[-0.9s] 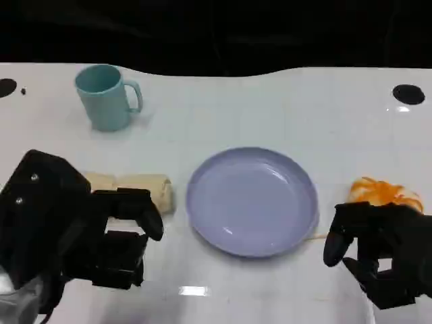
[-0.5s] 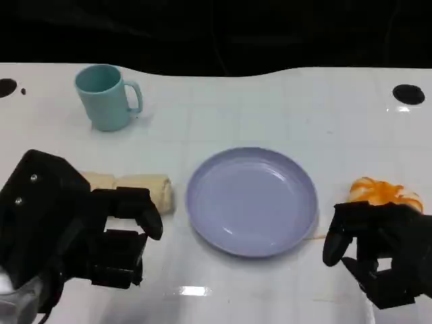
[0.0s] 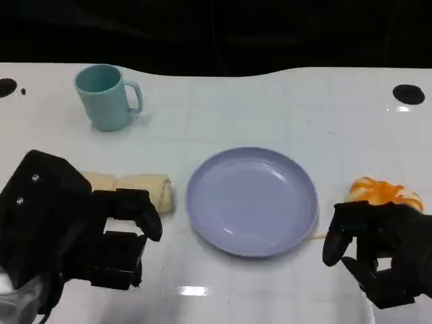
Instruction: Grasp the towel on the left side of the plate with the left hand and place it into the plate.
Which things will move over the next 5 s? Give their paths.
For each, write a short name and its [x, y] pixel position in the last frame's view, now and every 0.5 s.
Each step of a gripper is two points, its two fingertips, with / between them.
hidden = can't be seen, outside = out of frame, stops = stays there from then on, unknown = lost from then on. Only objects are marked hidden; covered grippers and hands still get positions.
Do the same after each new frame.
rolled beige towel: [110, 194] [110, 194] [110, 194] [110, 194] [109, 194] [107, 194] [124, 192] [169, 185] [215, 178] [242, 179] [241, 190]
left gripper: [144, 237]/[157, 240] [157, 234]/[176, 205] [130, 231]/[157, 168] [114, 224]/[144, 158] [110, 218]/[137, 164] [108, 215]/[132, 169] [124, 211]/[147, 169] [167, 206]/[192, 161] [211, 201]/[238, 153] [238, 200]/[265, 149] [240, 204]/[265, 149]
right gripper: [342, 258]/[329, 264] [341, 258]/[327, 264] [337, 256]/[324, 262] stops

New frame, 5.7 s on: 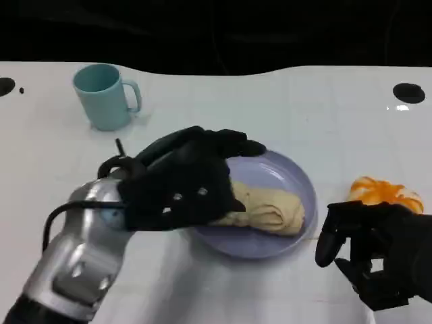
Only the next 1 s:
left gripper: [244, 209]/[264, 149] [189, 192]/[213, 194] [156, 240]/[169, 241]

